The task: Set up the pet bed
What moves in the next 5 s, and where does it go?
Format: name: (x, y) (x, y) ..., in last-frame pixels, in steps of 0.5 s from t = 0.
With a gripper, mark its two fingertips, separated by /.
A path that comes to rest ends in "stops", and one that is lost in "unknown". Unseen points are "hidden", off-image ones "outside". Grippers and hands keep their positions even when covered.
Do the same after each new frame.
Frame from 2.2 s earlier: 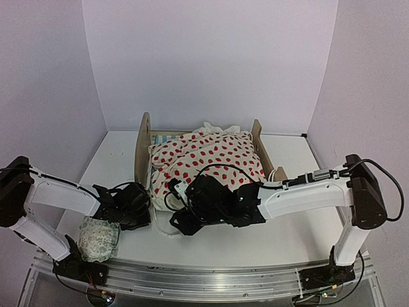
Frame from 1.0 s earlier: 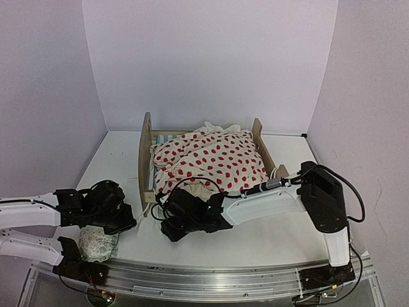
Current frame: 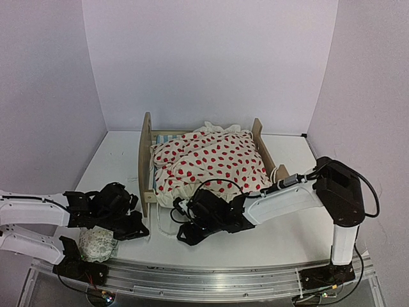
robot's left gripper: (148, 233)/(148, 233) (147, 232)/(147, 232) (145, 231)/(145, 231) (144, 230)/(144, 229) (142, 229)/(142, 229) (140, 226)/(140, 226) (132, 221)/(132, 221) (129, 224)/(130, 223) (119, 226)/(127, 223) (131, 215)/(141, 214) (136, 214)/(144, 213)
robot's right gripper: (179, 237)/(186, 233) (172, 239)/(172, 239) (154, 234)/(154, 234) (138, 208)/(138, 208) (132, 211)/(132, 211) (129, 207)/(129, 207) (115, 192)/(115, 192) (115, 206)/(123, 204) (113, 198)/(124, 195) (173, 198)/(185, 192) (194, 208)/(206, 202)

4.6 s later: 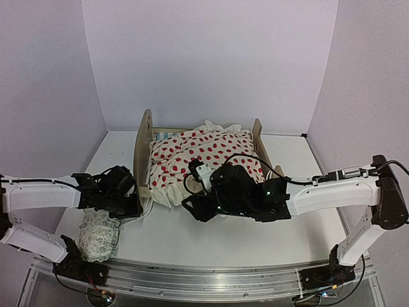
robot's left gripper: (133, 212)/(142, 211) (137, 213)/(144, 212) (132, 217)/(139, 216) (139, 214)/(140, 214) (137, 199)/(137, 199) (131, 189)/(131, 189) (134, 190)/(134, 190) (148, 215)/(148, 215) (147, 221)/(153, 218) (129, 200)/(141, 196) (119, 203)/(132, 199)
robot's right gripper: (183, 203)/(195, 197) (195, 208)/(206, 202) (196, 210)/(207, 204) (193, 208)/(204, 202) (193, 214)/(204, 208) (187, 217)/(198, 211) (186, 219)/(196, 214) (182, 220)/(192, 215) (179, 220)/(189, 214) (160, 222)/(172, 217) (150, 214)/(164, 212)

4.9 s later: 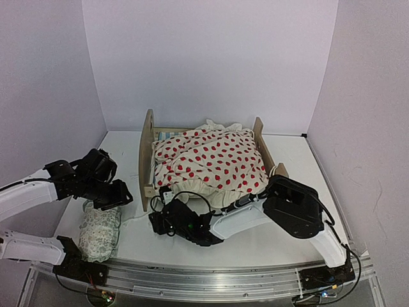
robot's left gripper: (119, 203)/(132, 199) (121, 202)/(133, 200) (122, 202)/(132, 200) (122, 202)/(132, 200) (119, 206)/(130, 203) (119, 215)/(130, 209) (121, 216)/(130, 209) (123, 217)/(131, 212) (126, 217)/(134, 212) (124, 222)/(133, 216) (130, 219)/(130, 219)
robot's right gripper: (150, 216)/(164, 213) (149, 209)/(160, 207) (150, 208)/(157, 207) (153, 208)/(154, 208) (158, 211)/(158, 211) (152, 206)/(153, 206) (154, 211)/(155, 211) (157, 209)/(157, 209) stops

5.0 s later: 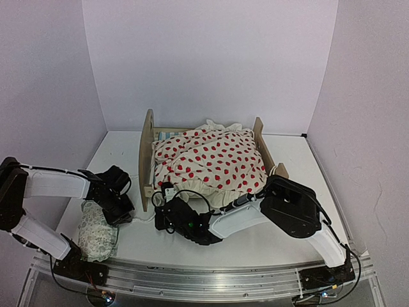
robot's left gripper: (130, 220)/(130, 219) (126, 214)/(131, 210) (127, 218)/(135, 212) (132, 216)/(133, 216) (136, 202)/(136, 202) (137, 193)/(137, 193) (147, 195)/(147, 195) (132, 209)/(139, 200) (139, 231)/(144, 226) (146, 235)/(151, 225) (146, 226)/(150, 215)
robot's right gripper: (157, 208)/(158, 208) (157, 211)/(158, 211) (157, 211)/(157, 211) (157, 213)/(158, 212) (148, 212)/(148, 212) (142, 213)/(142, 213) (150, 216)/(150, 216) (152, 216)/(152, 216) (156, 210)/(156, 210) (157, 206)/(157, 205) (158, 202)/(159, 202)

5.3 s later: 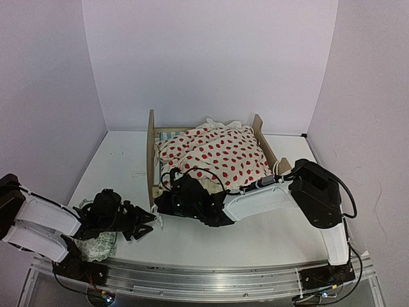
robot's left gripper: (152, 227)/(156, 217) (152, 224)/(157, 211) (149, 221)/(156, 208) (145, 229)/(150, 216) (150, 226)/(153, 215) (155, 222)/(156, 220) (152, 210)/(152, 209) (162, 204)/(162, 204) (165, 206)/(165, 206) (168, 205)/(170, 204) (161, 200)/(168, 197)
robot's right gripper: (157, 201)/(157, 201) (160, 207)/(161, 207) (163, 210)/(164, 210) (163, 211)/(164, 211) (162, 211)/(162, 211) (160, 213)/(160, 213) (163, 219)/(163, 219) (161, 220)/(162, 220) (161, 220)/(161, 220) (163, 217)/(164, 217) (164, 218)/(165, 218)

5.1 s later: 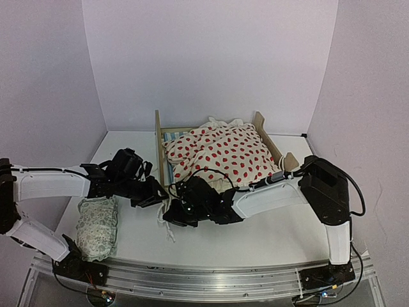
robot's left gripper: (161, 199)/(168, 196) (162, 203)/(167, 200) (170, 204)/(174, 202) (171, 207)/(175, 204) (170, 199)/(175, 196) (156, 194)/(160, 192) (149, 217)/(155, 214) (156, 218)/(159, 216) (161, 213)/(162, 212) (166, 207)/(171, 205) (156, 202)/(165, 199)

